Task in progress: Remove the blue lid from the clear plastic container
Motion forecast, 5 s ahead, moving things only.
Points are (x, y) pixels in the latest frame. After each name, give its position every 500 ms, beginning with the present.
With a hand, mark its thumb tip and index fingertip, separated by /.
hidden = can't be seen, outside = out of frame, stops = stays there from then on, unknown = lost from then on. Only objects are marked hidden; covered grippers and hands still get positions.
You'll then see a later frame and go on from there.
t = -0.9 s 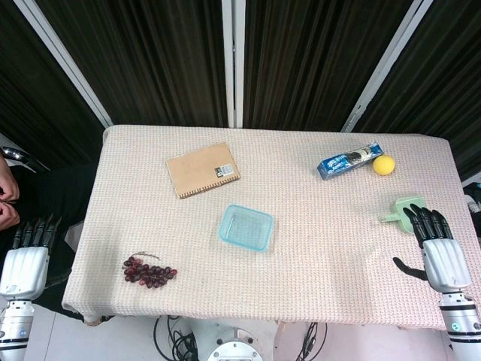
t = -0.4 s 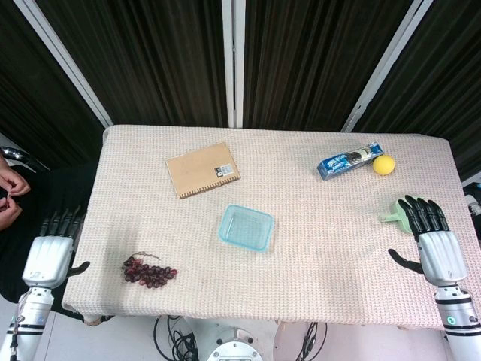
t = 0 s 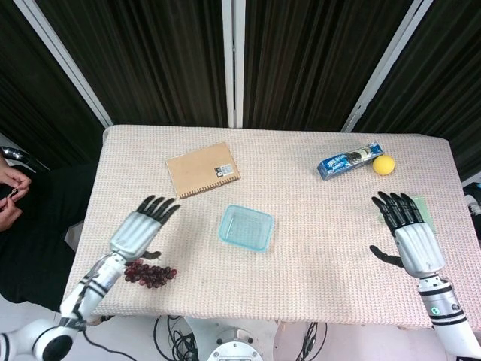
left robot hand: (160, 253)/(180, 205) (218, 249)/(243, 205) (228, 247)/(252, 204) (231, 246)/(252, 204) (234, 245)/(253, 204) stops
right robot hand: (370, 247)/(372, 198) (362, 247)/(360, 199) (362, 248)/(361, 200) (344, 251)/(337, 207) (292, 260)/(275, 231) (271, 256)/(255, 234) (268, 253)/(253, 233) (266, 250)/(251, 231) (265, 247)/(252, 228) (265, 245)/(254, 226) (266, 244)/(256, 225)
person's left hand: (17, 186)/(13, 199) (6, 192)/(9, 202) (5, 188)/(10, 190) (13, 184)/(18, 188) (14, 184)/(18, 188) (17, 189)/(21, 193) (8, 193)/(12, 199) (1, 202)/(4, 209) (0, 205)/(2, 211) (0, 202)/(3, 207) outside
person's right hand: (5, 200)/(10, 198) (7, 199)/(11, 209) (7, 205)/(11, 204) (4, 217)/(8, 214) (5, 220)/(11, 218) (9, 223)/(16, 221) (7, 226)/(15, 224) (14, 232)/(18, 233) (24, 233)/(26, 237) (22, 230)/(24, 234) outside

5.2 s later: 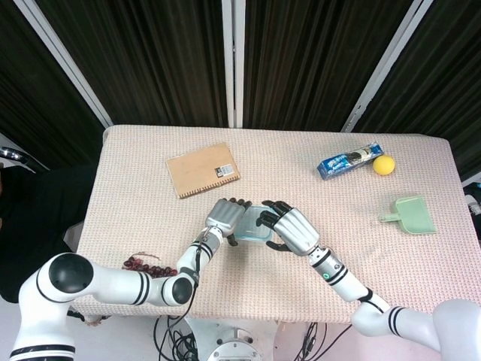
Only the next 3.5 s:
blue plastic lid: (250, 223) (250, 220) (250, 222) (250, 218) (262, 197) (289, 184) (294, 199) (294, 199)
left robot hand: (237, 244)/(251, 202) (237, 245)/(253, 204) (237, 247)/(255, 203) (228, 244)/(244, 198) (194, 228)/(205, 179) (147, 216)/(147, 164) (99, 227)/(92, 173) (47, 249)/(41, 191)
right robot hand: (267, 243)/(257, 224) (268, 234)/(260, 223) (264, 237)/(259, 229) (265, 232)/(262, 225) (276, 210)/(275, 203) (302, 196)/(299, 184) (332, 220)/(321, 182) (386, 230)/(390, 186)
person's left hand: outside outside outside (1, 195)/(10, 196) (5, 199)/(20, 197) (3, 193)/(15, 196) (7, 195)/(16, 199) (11, 194)/(20, 198)
person's right hand: outside outside outside outside (4, 205)/(9, 208) (10, 199)/(15, 204) (8, 193)/(20, 203) outside

